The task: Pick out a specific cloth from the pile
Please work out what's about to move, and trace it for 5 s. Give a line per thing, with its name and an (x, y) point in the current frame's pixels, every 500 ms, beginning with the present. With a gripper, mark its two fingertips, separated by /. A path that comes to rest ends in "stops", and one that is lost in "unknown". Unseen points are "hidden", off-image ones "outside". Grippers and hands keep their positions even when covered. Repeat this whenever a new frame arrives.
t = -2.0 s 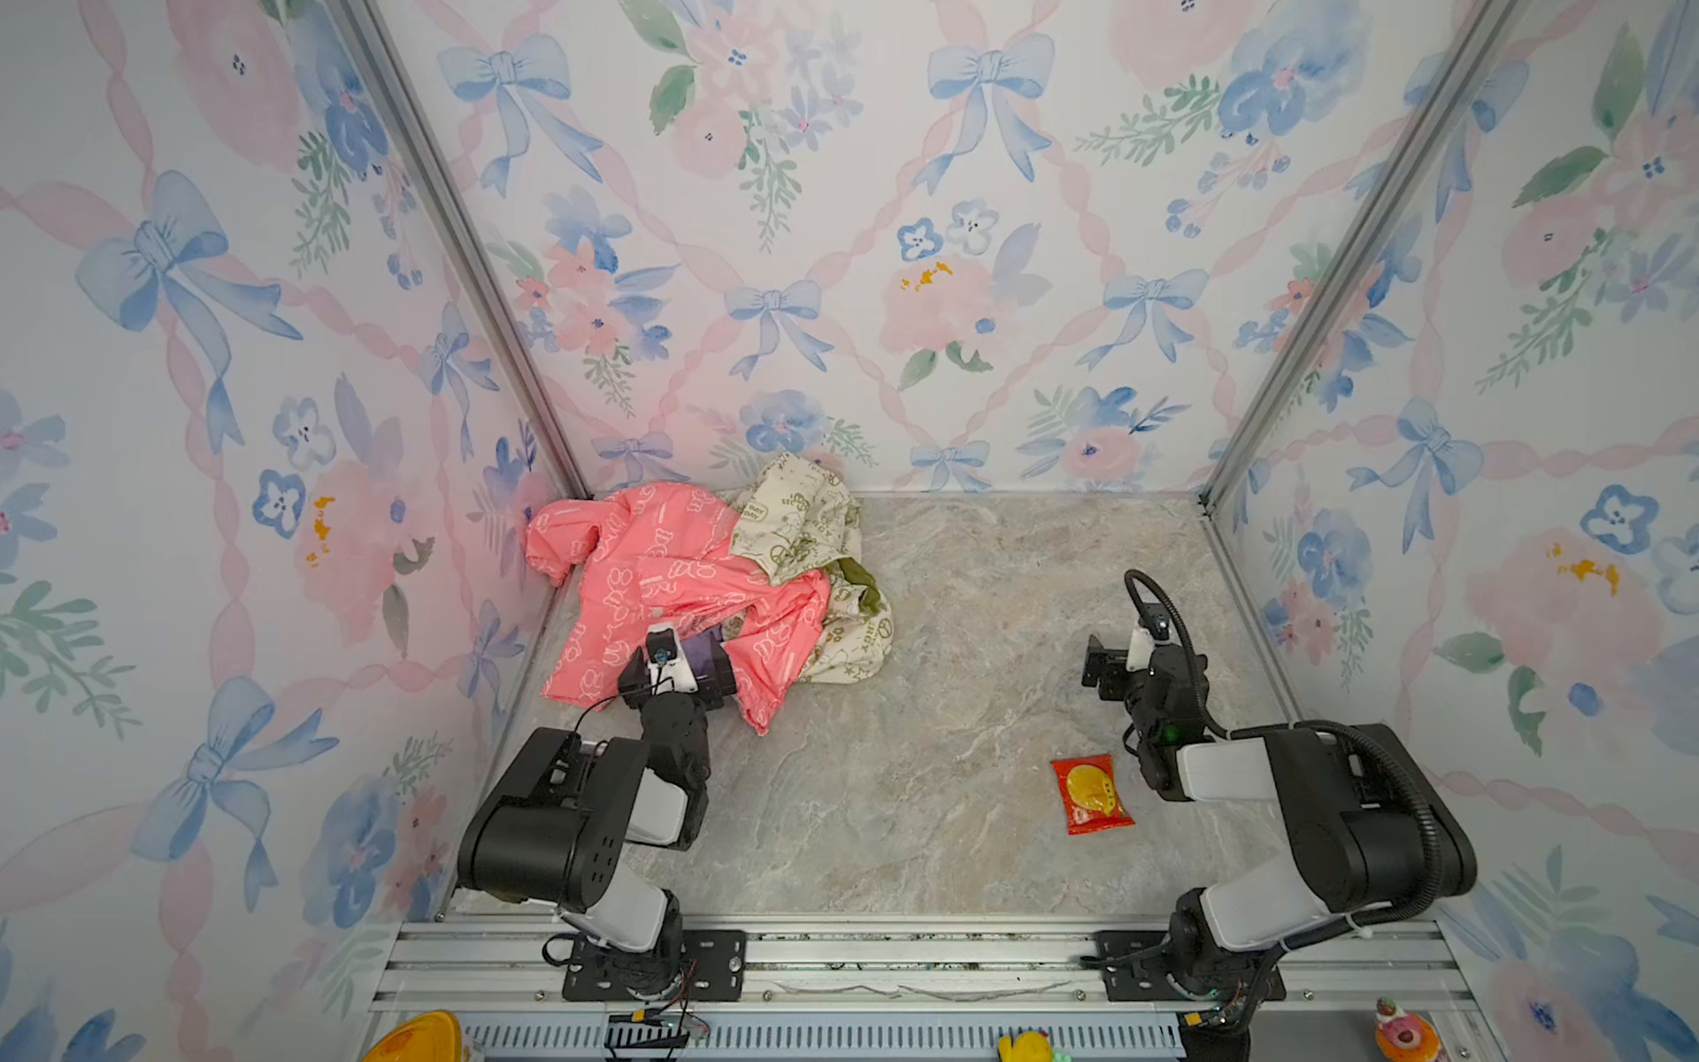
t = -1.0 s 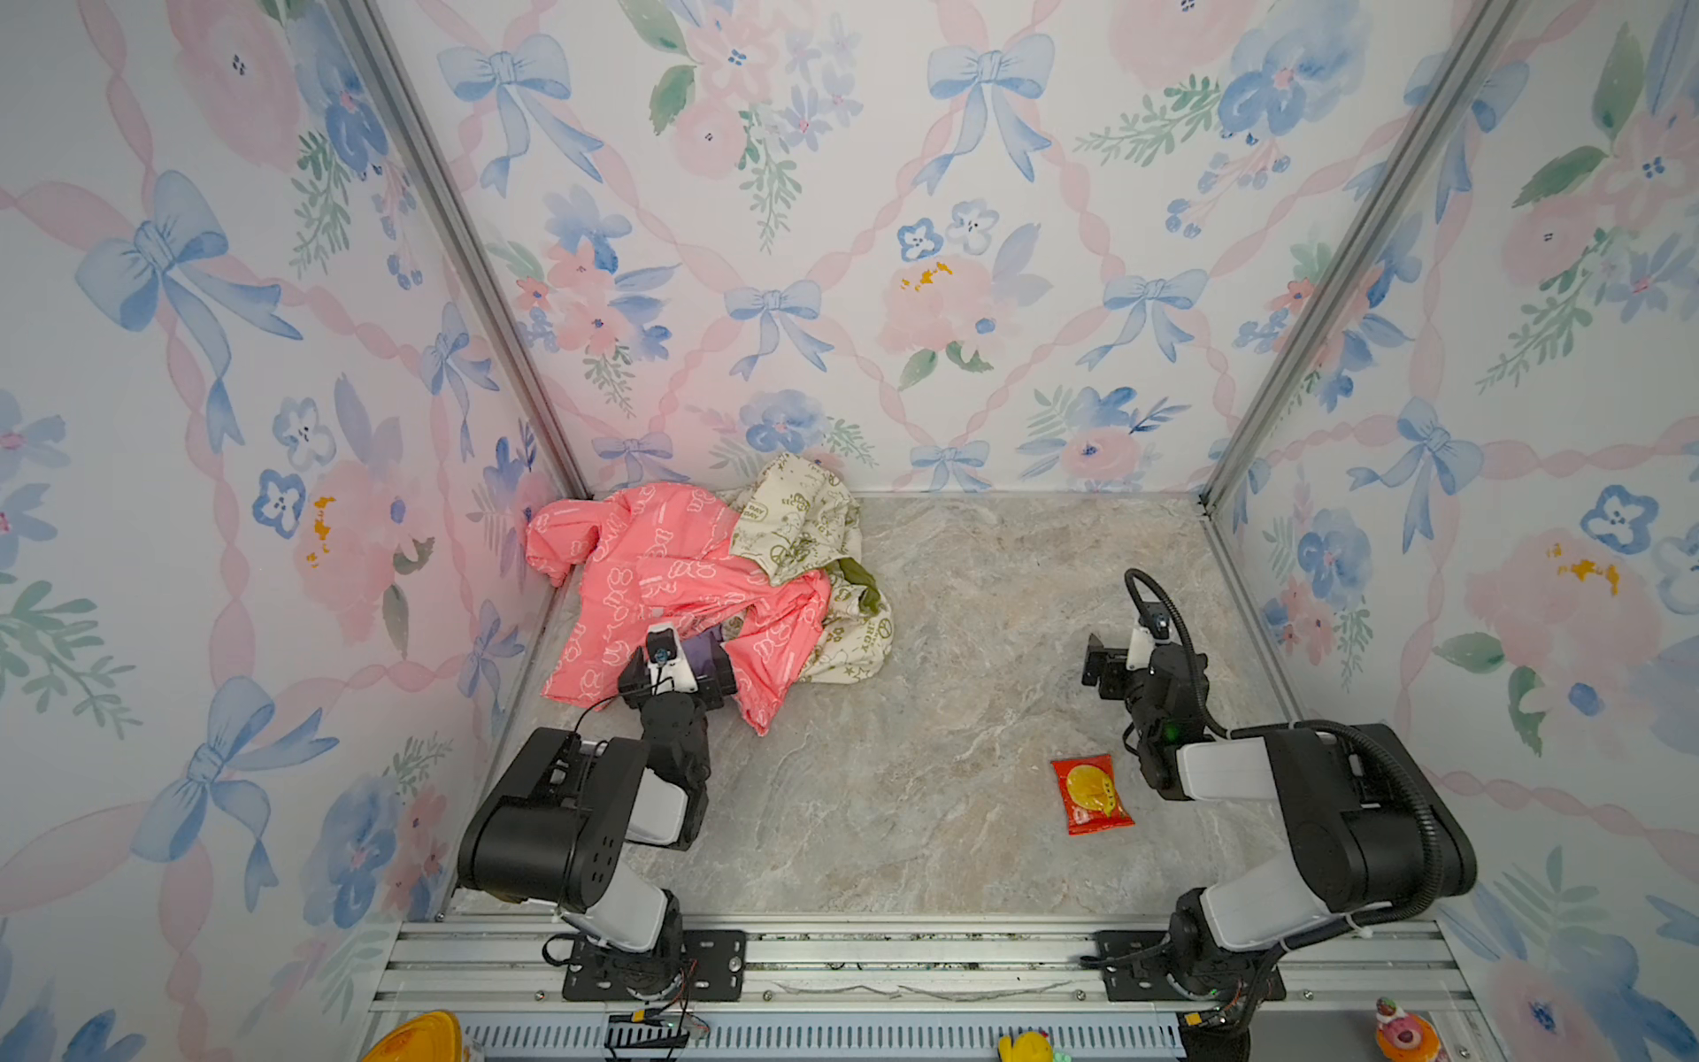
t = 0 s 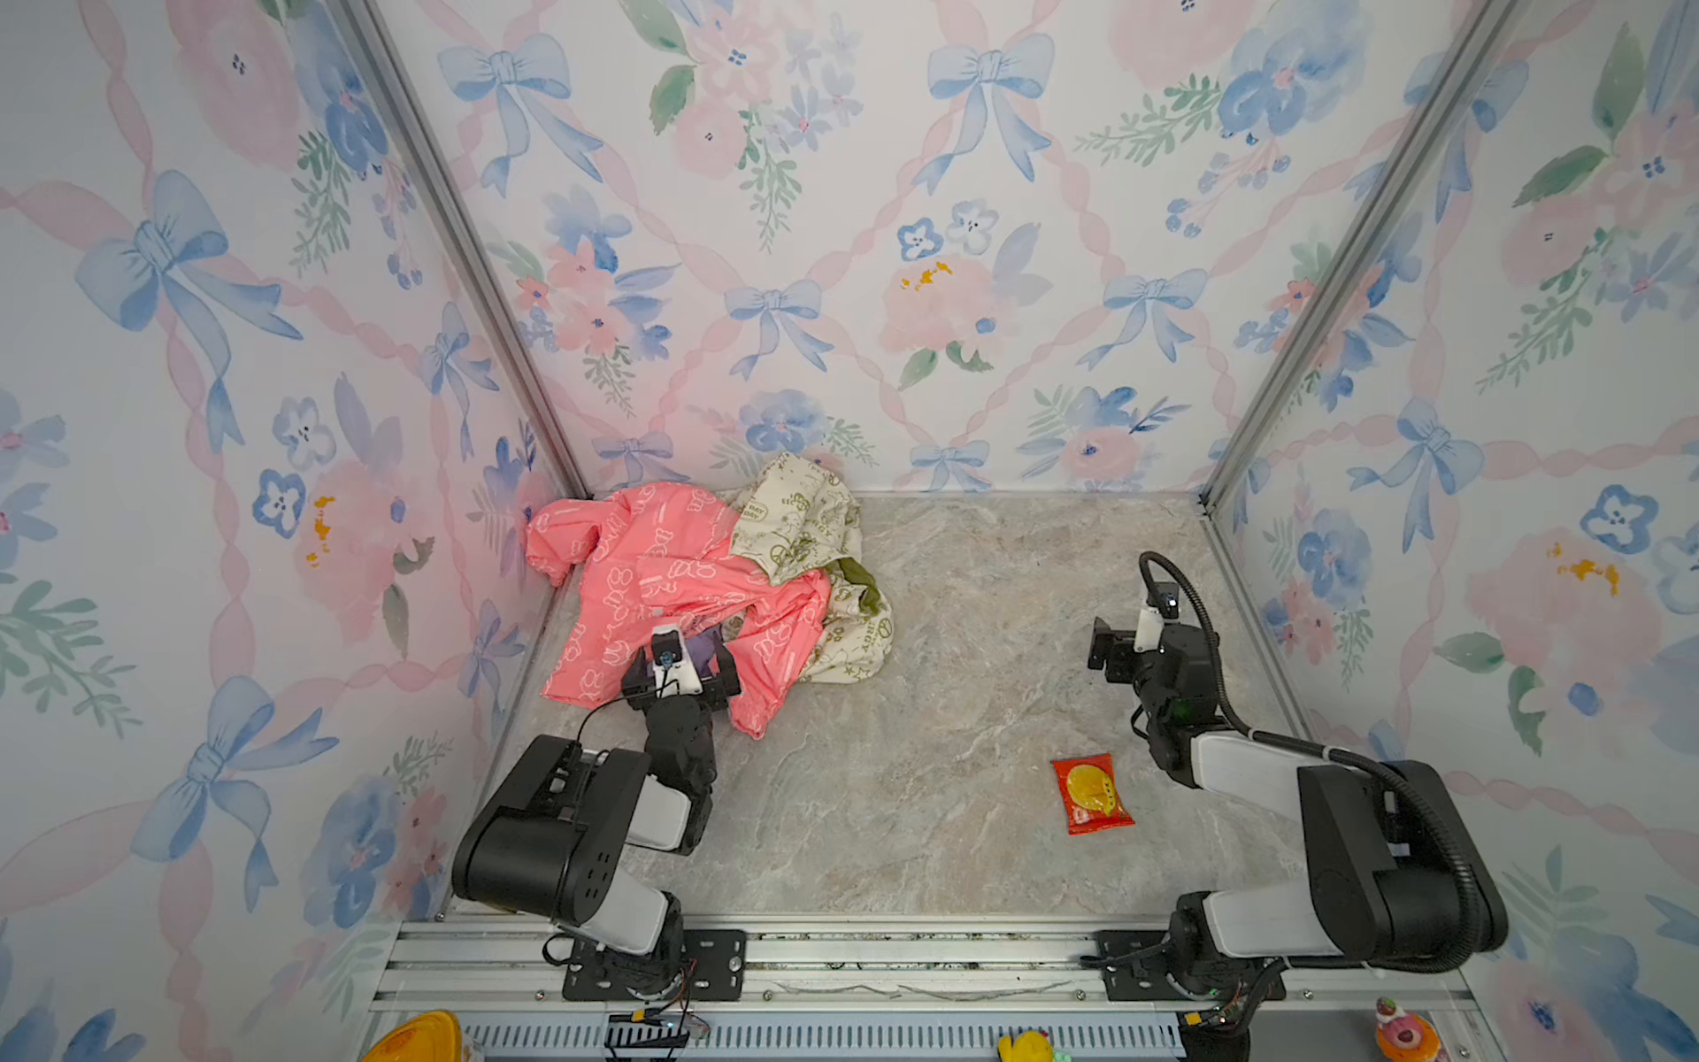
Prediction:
purple cloth: (688, 658) (688, 658) (688, 658) (688, 658) (688, 658) (687, 658) (682, 656) (678, 645) (673, 620) (679, 585) (712, 526)
left gripper: (640, 648)/(719, 637) (616, 646)/(696, 621) (608, 676)/(683, 645) (616, 688)/(680, 658) (630, 686)/(680, 663) (656, 677)/(680, 667) (665, 658)/(678, 650) (660, 614)/(673, 606) (651, 550)/(664, 542) (646, 475)/(659, 467) (698, 425)/(712, 417)
right gripper: (1096, 619)/(1165, 616) (1057, 597)/(1138, 596) (941, 658)/(1022, 643) (902, 702)/(976, 680) stops

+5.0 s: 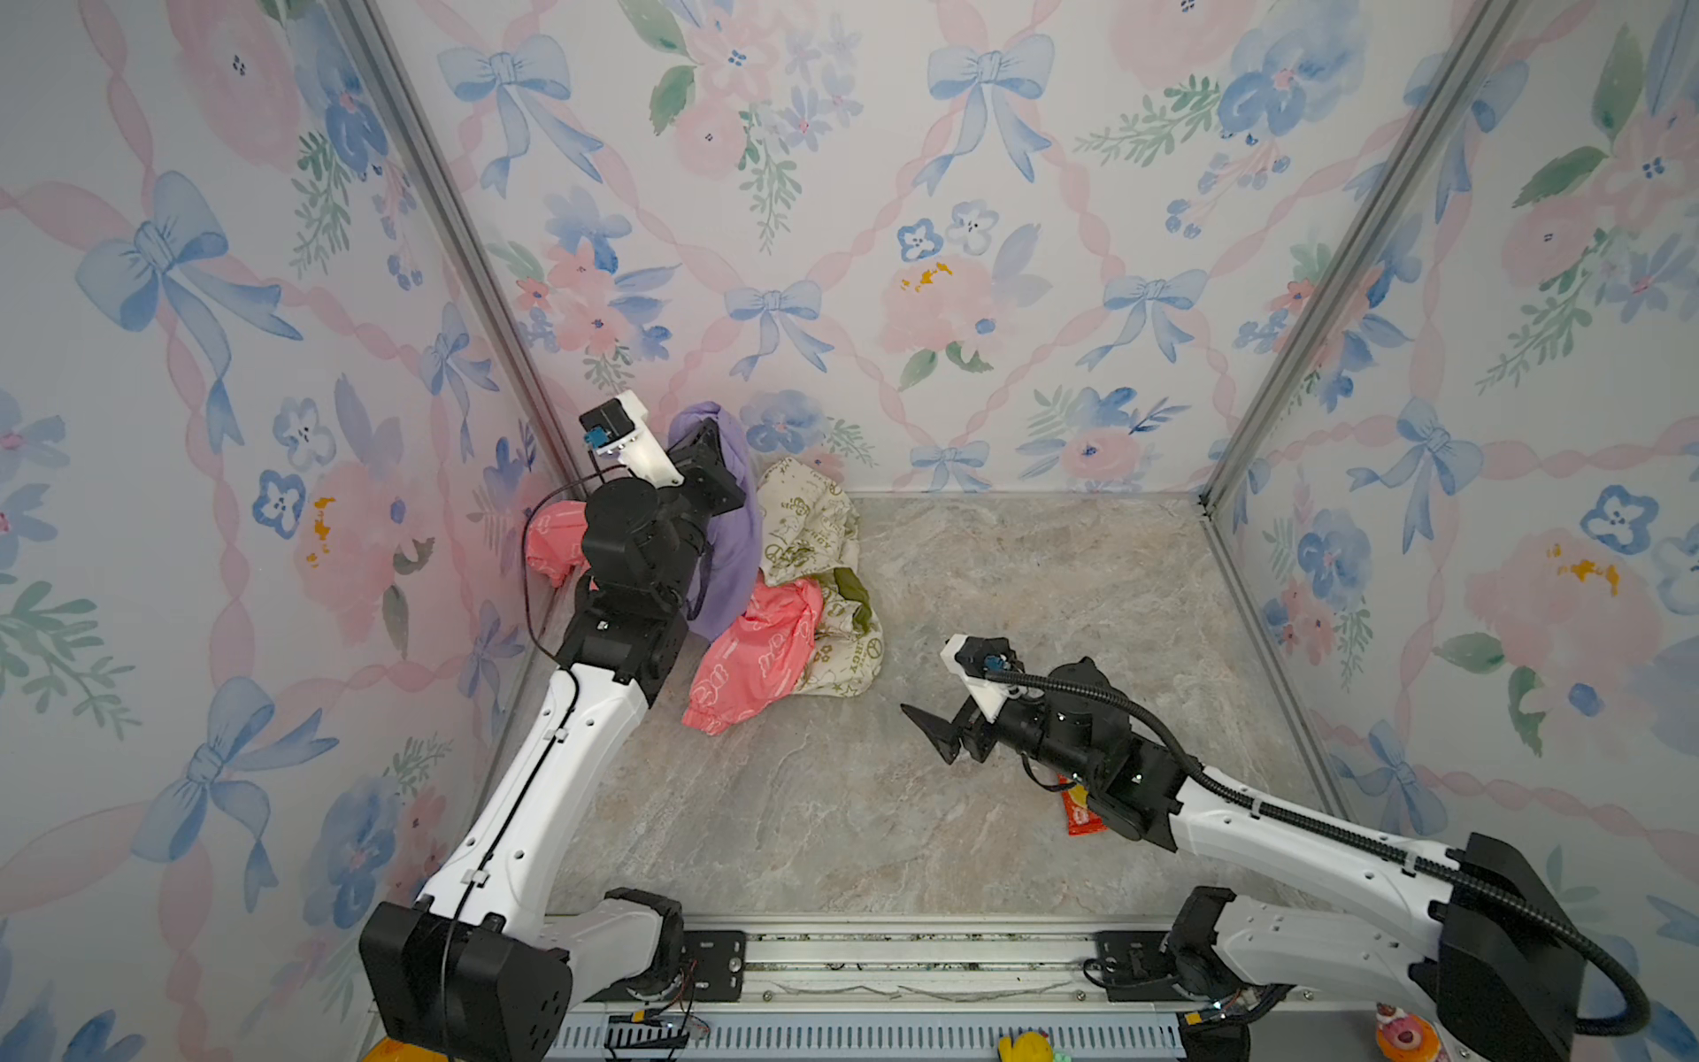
purple cloth: (712, 526) (791, 584) (839, 656) (837, 653) (822, 654) (820, 656) (818, 650) (829, 625) (880, 574) (994, 482) (1087, 429)
left gripper: (698, 425)/(712, 417) (835, 530)/(858, 528) (852, 624)/(908, 619) (728, 645)/(810, 650) (669, 640)/(770, 645) stops
right gripper: (900, 704)/(969, 682) (927, 682)/(996, 666) (969, 653)/(1038, 645) (880, 676)/(935, 652) (812, 659)/(852, 635) (785, 642)/(806, 626) (801, 611)/(810, 603) (842, 533)/(852, 525) (943, 435)/(953, 427) (1071, 303)/(1082, 295) (1103, 252)/(1114, 244)

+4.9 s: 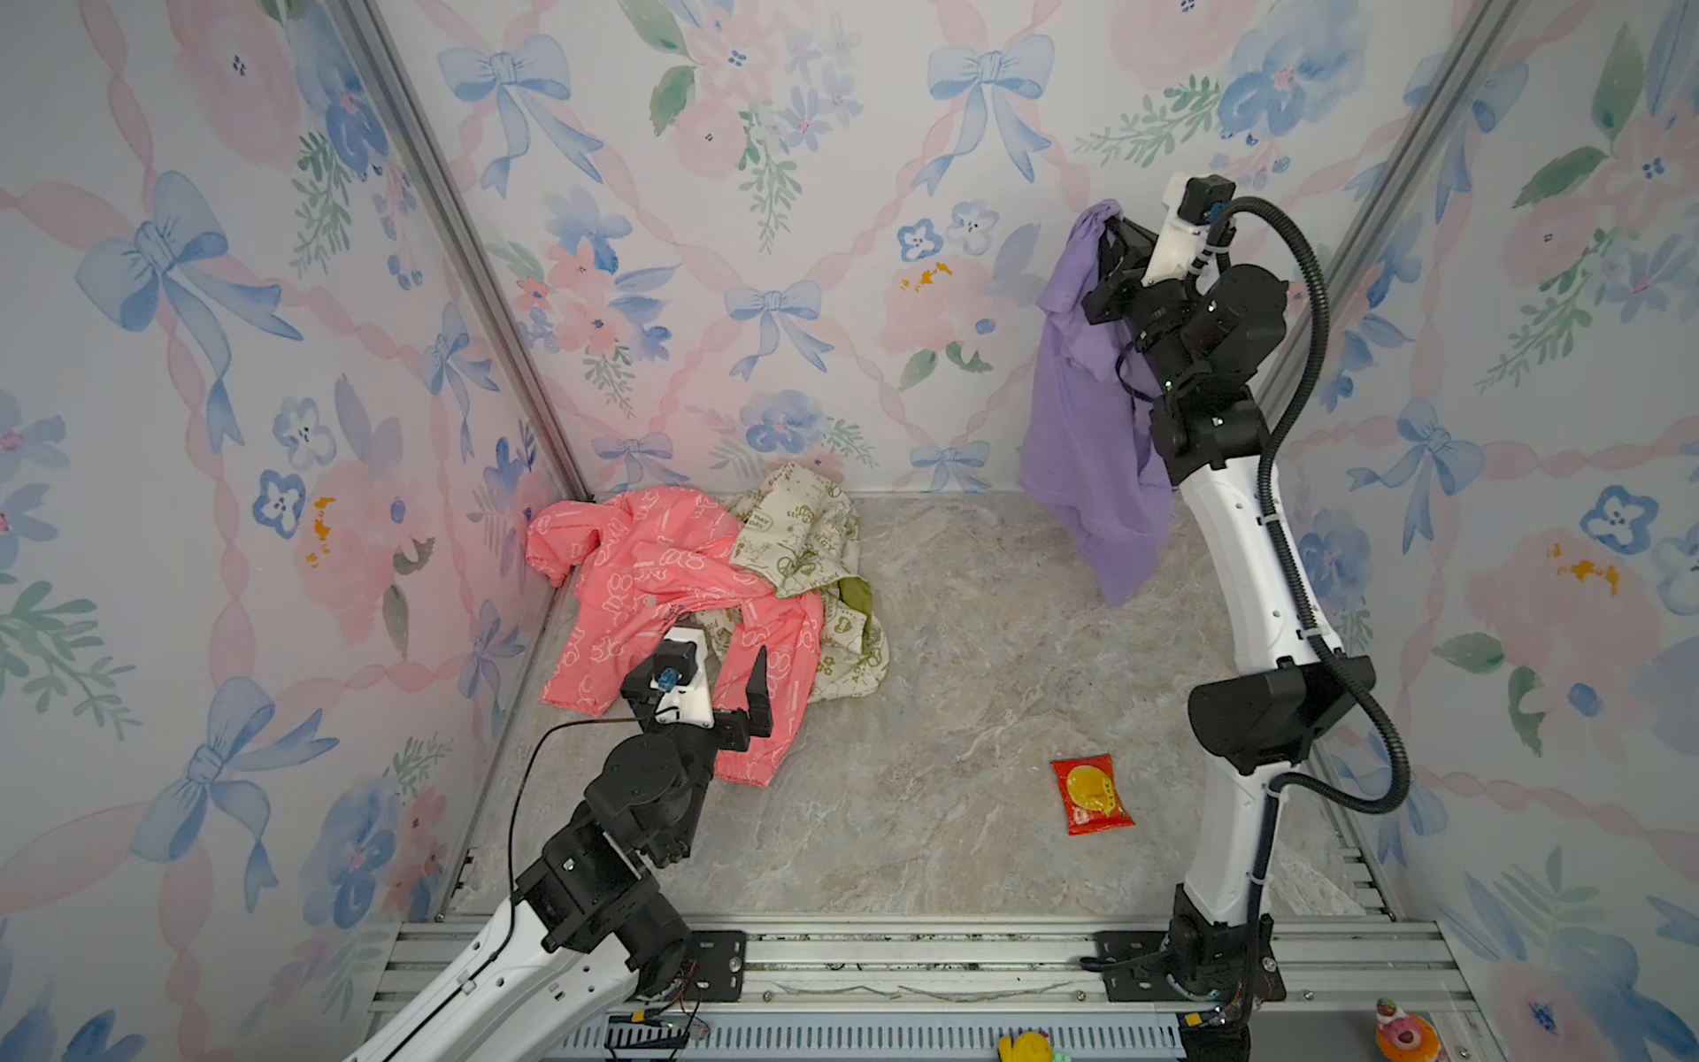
purple cloth: (1099, 419) (1054, 454) (1051, 503) (1065, 539) (1069, 563) stops
left gripper: (658, 645)/(762, 645) (655, 647)/(760, 645) (649, 648)/(756, 645) (645, 650)/(754, 645) (638, 653)/(749, 647) (633, 655)/(742, 646) (623, 664)/(726, 643) (613, 679)/(692, 655) (619, 676)/(693, 654) (631, 662)/(708, 646) (642, 648)/(722, 637)
right gripper: (1104, 226)/(1115, 218) (1101, 324)/(1111, 316) (1131, 437)/(1141, 430) (1163, 539)/(1173, 534) (1216, 530)/(1251, 549) (1129, 524)/(1190, 535) (1090, 593)/(1158, 590) (1094, 636)/(1163, 631) stops

